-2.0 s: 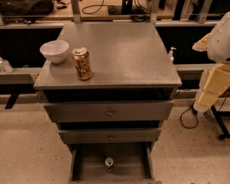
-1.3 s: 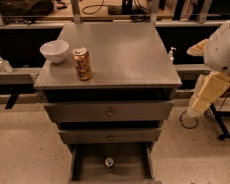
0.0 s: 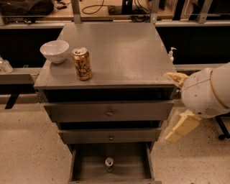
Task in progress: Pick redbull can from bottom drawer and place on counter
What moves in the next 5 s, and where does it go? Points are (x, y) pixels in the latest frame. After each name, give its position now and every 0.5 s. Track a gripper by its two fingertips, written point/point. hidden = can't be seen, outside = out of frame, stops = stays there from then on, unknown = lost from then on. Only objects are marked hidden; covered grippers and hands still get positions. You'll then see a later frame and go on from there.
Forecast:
robot gripper: (165, 75)/(163, 140) (146, 104)/(137, 163) (134, 113)/(120, 166) (127, 123)/(119, 177) (118, 137)/(113, 183) (112, 148)/(107, 183) (111, 148)/(105, 183) (112, 148)/(107, 183) (115, 151)/(110, 183) (118, 153)/(112, 183) (120, 152)/(111, 183)

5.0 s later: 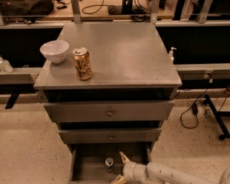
silver Red Bull can: (109, 165) (109, 165) (109, 165) (109, 164) (110, 164) (110, 164) (114, 164) (120, 163) (118, 170) (119, 169) (124, 167)
robot gripper: (120, 152)/(111, 183) (118, 153)/(110, 178) (115, 154)/(108, 173) (112, 155)/(107, 168) (109, 156)/(105, 165) (109, 156)/(106, 165) (114, 155)/(110, 164) (120, 154)/(115, 165) (118, 159)/(114, 173) (119, 157)/(115, 171) (122, 153)/(119, 171)

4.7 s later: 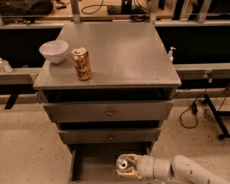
silver Red Bull can: (121, 168) (125, 166) (129, 149) (132, 131) (132, 126) (133, 116) (134, 96) (136, 79) (141, 65) (147, 64) (152, 62)
robot gripper: (120, 156)/(116, 171) (123, 152)/(121, 171) (126, 132)/(125, 153) (127, 112)/(128, 134) (127, 107)/(129, 130) (128, 97)/(128, 118) (129, 79)/(128, 96) (134, 61)/(131, 77) (141, 48)/(136, 63) (148, 47)/(142, 61) (154, 46)/(148, 59)

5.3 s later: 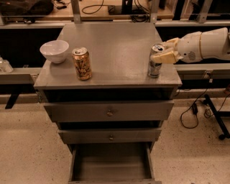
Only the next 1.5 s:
robot gripper: (158, 45)/(151, 58) (161, 41)/(149, 65) (170, 38)/(155, 71) (177, 38)/(162, 73)

